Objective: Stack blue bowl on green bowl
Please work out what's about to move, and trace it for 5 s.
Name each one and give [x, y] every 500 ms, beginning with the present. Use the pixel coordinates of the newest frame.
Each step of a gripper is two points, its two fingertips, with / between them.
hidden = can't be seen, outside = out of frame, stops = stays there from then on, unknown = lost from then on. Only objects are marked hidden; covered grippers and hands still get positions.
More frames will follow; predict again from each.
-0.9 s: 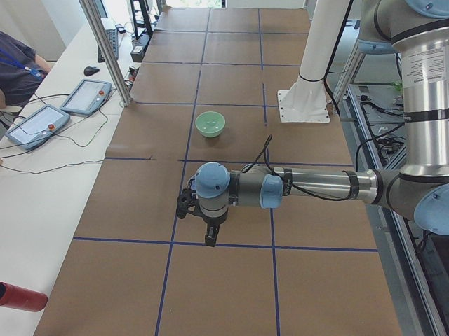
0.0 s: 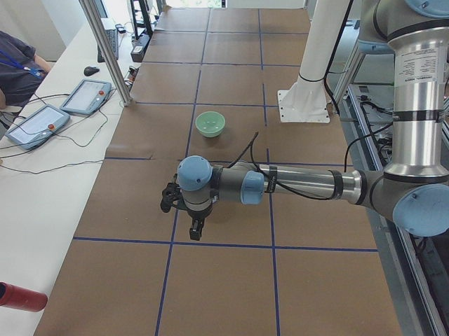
blue bowl: hidden [203, 193] [203, 193] [203, 193] [203, 190] [205, 178] [207, 160] [207, 131] [207, 116] [206, 119] [208, 121]
black robot gripper: [195, 240]/[196, 235] [194, 219]/[195, 214] [195, 215]/[196, 210] [196, 212]/[197, 208] [198, 207]/[199, 203] [201, 193]/[202, 189] [205, 173]/[206, 170] [211, 141]/[211, 139] [214, 124]/[213, 122] [214, 127]/[213, 125] [218, 128]/[216, 126]

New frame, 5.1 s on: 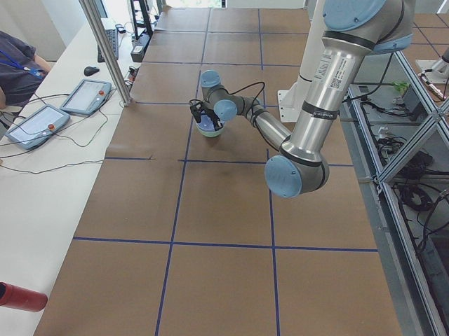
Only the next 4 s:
black robot gripper: [220, 129]/[217, 127] [217, 135]/[215, 132] [214, 140]/[213, 136] [209, 169]/[210, 165] [204, 215]/[205, 211] [206, 238]/[207, 233] [211, 249]/[213, 244] [215, 257]/[217, 252] [215, 257]/[217, 252]

